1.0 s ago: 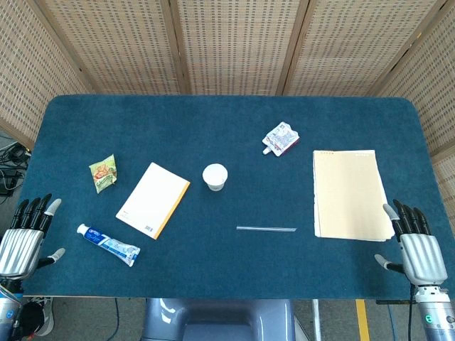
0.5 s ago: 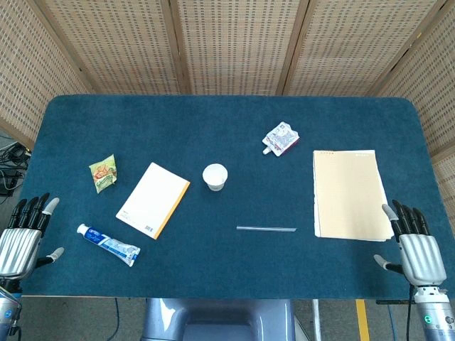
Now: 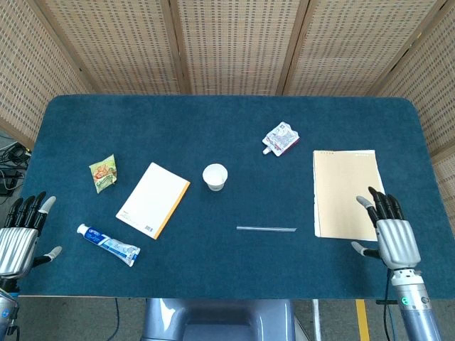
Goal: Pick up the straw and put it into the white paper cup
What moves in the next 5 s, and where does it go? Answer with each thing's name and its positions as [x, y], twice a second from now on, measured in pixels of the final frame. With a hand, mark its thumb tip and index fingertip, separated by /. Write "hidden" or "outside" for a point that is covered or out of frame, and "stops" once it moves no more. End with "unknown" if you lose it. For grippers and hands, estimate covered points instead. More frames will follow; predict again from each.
clear plastic straw: [266, 229] [266, 229] [266, 229] [266, 229] [266, 229] [266, 229] [267, 229] [266, 229] [265, 215] [264, 181] [258, 157]
right robot hand: [353, 243]/[358, 198] [297, 232]/[299, 196] [262, 228]/[264, 210] [258, 228]/[261, 216] [253, 232]/[256, 221] [255, 232]/[258, 223] [257, 231]/[259, 225] [258, 230]/[260, 226] [257, 215]/[260, 211] [258, 179]/[262, 175] [254, 152]/[258, 150]

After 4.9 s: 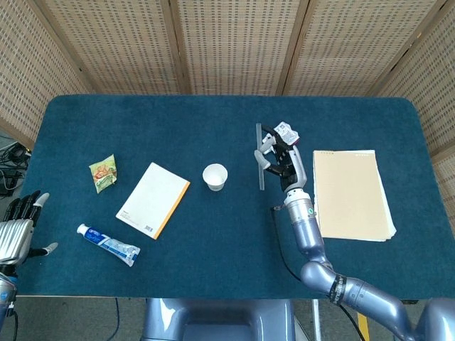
clear plastic straw: [260, 157] [250, 156] [243, 156] [233, 152] [222, 147] [214, 147] [211, 148] [212, 149] [211, 150] [211, 161] [211, 163]
left robot hand: [56, 244]/[48, 194] [60, 246]/[53, 196] [60, 246]/[53, 196] [61, 246]/[54, 196] [61, 246]/[55, 196] [62, 246]/[55, 196] [62, 246]/[56, 197] [63, 246]/[57, 197] [63, 247]/[56, 198] [64, 247]/[59, 198] [65, 245]/[60, 195]
right robot hand: [256, 152]/[260, 150] [247, 151]/[251, 149] [240, 151]/[244, 149] [230, 147]/[234, 145] [218, 142]/[222, 141] [210, 142]/[214, 141] [207, 143]/[211, 142] [208, 143]/[212, 142] [207, 146]/[211, 144] [211, 148]/[215, 142] [232, 143]/[238, 126]

